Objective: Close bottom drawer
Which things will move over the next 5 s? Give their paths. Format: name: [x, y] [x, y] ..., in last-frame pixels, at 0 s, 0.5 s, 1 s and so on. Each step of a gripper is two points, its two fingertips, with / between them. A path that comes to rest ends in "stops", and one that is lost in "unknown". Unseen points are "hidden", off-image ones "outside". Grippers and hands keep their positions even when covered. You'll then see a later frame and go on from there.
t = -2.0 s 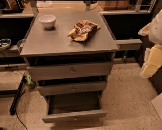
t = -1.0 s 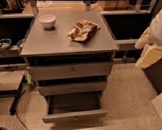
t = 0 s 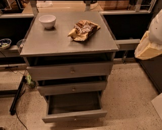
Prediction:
robot gripper with yellow fingers: [136, 57]/[135, 54] [134, 60]/[134, 57] [128, 69]/[128, 66] [121, 77]/[121, 74] [118, 85]/[118, 83] [118, 89]/[119, 86] [121, 98]/[121, 96] [120, 108]/[120, 106] [120, 116]/[120, 114] [120, 123]/[120, 121] [118, 129]/[119, 129]

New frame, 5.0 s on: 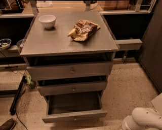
robot gripper with yellow fingers: [118, 129]/[119, 129] [117, 129]/[118, 129] [113, 129]/[113, 127] [108, 123]/[108, 121] [108, 125]/[108, 123] [106, 126]/[106, 124] [105, 127]/[105, 125] [102, 126]/[102, 124] [96, 125]/[96, 123] [95, 123]/[95, 120] [94, 118]/[93, 116]

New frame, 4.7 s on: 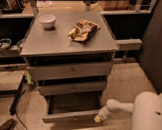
robot gripper with yellow fingers: [94, 120]/[94, 118] [93, 117]/[93, 115] [94, 119]/[94, 117] [96, 121]/[96, 119] [95, 120]/[95, 118] [95, 119]/[94, 117] [94, 118]/[94, 116] [94, 118]/[93, 116] [93, 117]/[93, 115] [92, 116]/[92, 114] [92, 116]/[92, 114]

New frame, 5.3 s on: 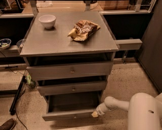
robot gripper with yellow fingers: [92, 116]/[92, 114] [92, 117]/[91, 114] [90, 119]/[89, 113] [90, 119]/[90, 113] [90, 118]/[90, 113] [91, 117]/[91, 113] [93, 116]/[92, 114] [92, 115]/[91, 113] [91, 114]/[91, 112] [91, 114]/[90, 112] [89, 116]/[90, 110]

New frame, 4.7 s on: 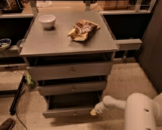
gray wooden drawer: [74, 103] [74, 102] [74, 101] [74, 101] [74, 101] [74, 101] [74, 101] [74, 101] stops
robot gripper with yellow fingers: [91, 114]/[90, 112] [88, 118]/[89, 109] [87, 119]/[89, 108] [88, 117]/[89, 109] [90, 114]/[90, 111] [91, 113]/[90, 111] [90, 112]/[89, 110] [89, 112]/[89, 110] [89, 111]/[88, 109] [88, 110]/[88, 108] [88, 109]/[87, 108]

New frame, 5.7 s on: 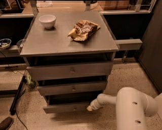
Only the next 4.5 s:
gray wooden drawer: [74, 100] [74, 99] [73, 97] [73, 97] [73, 97] [73, 97] [73, 97] [73, 97] stops
robot gripper with yellow fingers: [88, 109]/[87, 108] [84, 113]/[86, 105] [84, 115]/[87, 103] [85, 113]/[86, 105] [87, 110]/[87, 107] [88, 110]/[87, 108] [87, 108]/[87, 106] [86, 106]/[86, 105] [86, 105]/[86, 104] [86, 105]/[86, 103]

